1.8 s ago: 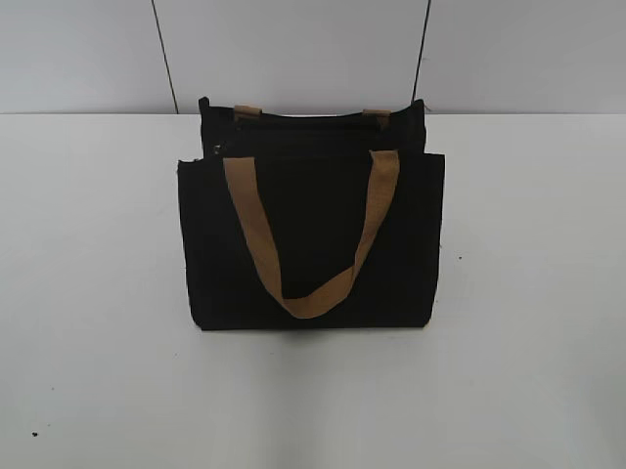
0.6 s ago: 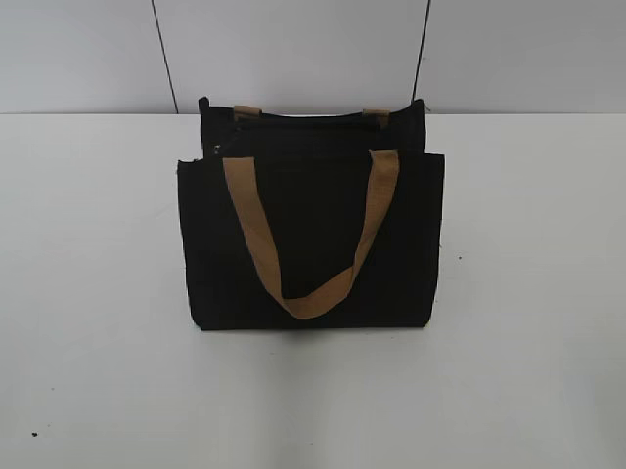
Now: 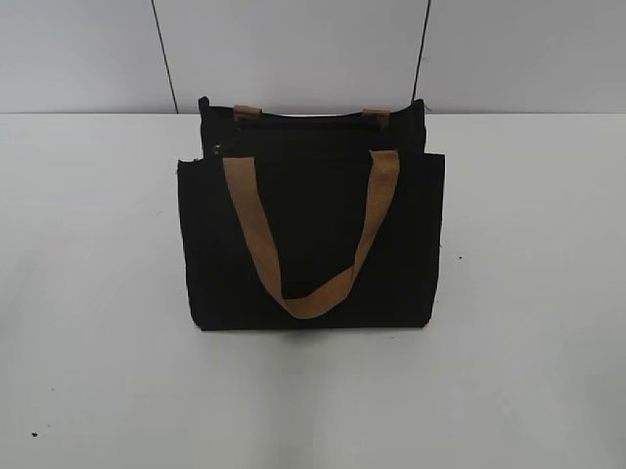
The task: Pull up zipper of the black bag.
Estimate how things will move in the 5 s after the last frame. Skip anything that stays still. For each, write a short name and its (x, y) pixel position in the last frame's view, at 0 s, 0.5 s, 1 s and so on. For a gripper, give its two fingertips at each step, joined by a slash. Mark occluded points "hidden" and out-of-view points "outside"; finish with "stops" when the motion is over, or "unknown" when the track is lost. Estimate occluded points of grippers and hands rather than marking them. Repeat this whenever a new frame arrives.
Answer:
robot's left gripper: outside outside (75, 198)/(102, 206) (173, 216)/(185, 235) (204, 216)/(213, 237) (224, 211)/(229, 219) (198, 194)/(199, 195) (155, 124)/(157, 125) (154, 105)/(156, 106) (153, 86)/(155, 87) (154, 86)/(157, 87)
robot's right gripper: outside outside outside outside outside outside outside outside outside outside (617, 110)/outside

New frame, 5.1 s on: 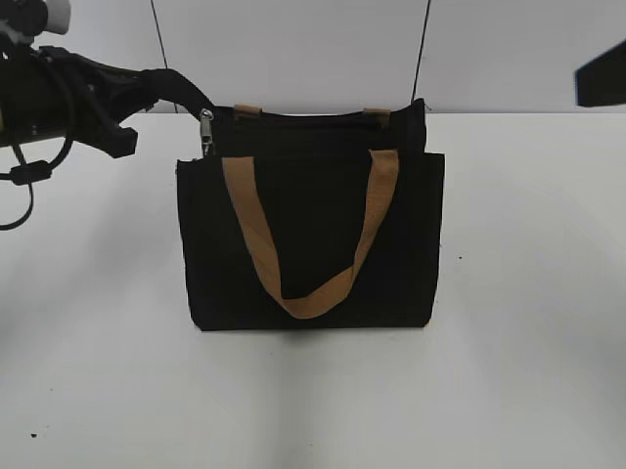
robot's left gripper: (157, 85)/(159, 87) (159, 68)/(162, 69) (164, 69)/(166, 70) (165, 66)/(167, 68) (168, 63)/(170, 64) (169, 61)/(171, 63) (170, 60)/(172, 61) (170, 60)/(172, 62) (167, 76)/(169, 77) (164, 63)/(166, 64) (164, 61)/(166, 62)
robot's right gripper: (577, 104)/outside (299, 93)/(363, 93) (174, 111)/(210, 118) (179, 140)/(210, 145) (197, 148)/(226, 153) (190, 150)/(220, 155) (190, 155)/(216, 163) (207, 154)/(207, 154) (210, 147)/(210, 147) (204, 155)/(205, 155) (185, 150)/(218, 157)

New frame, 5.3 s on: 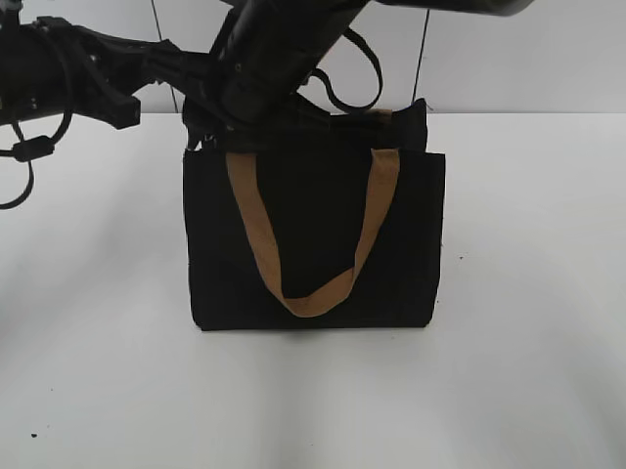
robot's left gripper: (168, 55)/(170, 56) (168, 54)/(170, 55) (169, 54)/(170, 55) (169, 54)/(170, 55) (169, 54)/(170, 56) (168, 55)/(170, 57) (168, 69)/(170, 70) (153, 75)/(155, 76) (127, 71)/(130, 73) (129, 69)/(131, 70) (132, 65)/(134, 66)
robot's right gripper: (196, 143)/(228, 152) (186, 136)/(217, 150) (180, 137)/(213, 149) (182, 133)/(214, 143) (216, 139)/(216, 139) (192, 126)/(192, 126) (219, 151)/(219, 151) (249, 150)/(249, 150) (316, 127)/(316, 127) (237, 111)/(257, 108) (217, 140)/(248, 134)

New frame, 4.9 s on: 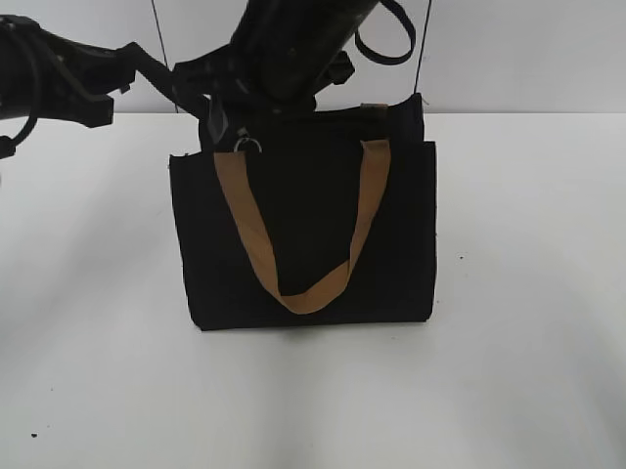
robot's left gripper: (132, 65)/(134, 66) (132, 65)/(134, 66) (135, 62)/(137, 63) (136, 60)/(139, 61) (130, 68)/(132, 70) (123, 77)/(125, 78) (118, 81)/(121, 82) (83, 100)/(97, 103) (55, 231)/(106, 240) outside outside
robot's right gripper: (217, 136)/(249, 130) (241, 146)/(268, 139) (238, 147)/(274, 140) (257, 141)/(258, 141) (281, 125)/(282, 125) (339, 139)/(339, 139) (413, 108)/(413, 108) (403, 112)/(413, 105) (381, 101)/(427, 74) (481, 28)/outside outside

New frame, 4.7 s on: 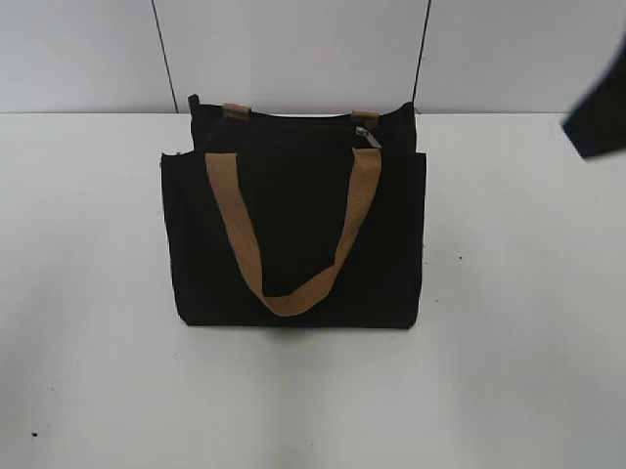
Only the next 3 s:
robot's right gripper: (580, 141)/outside outside stops

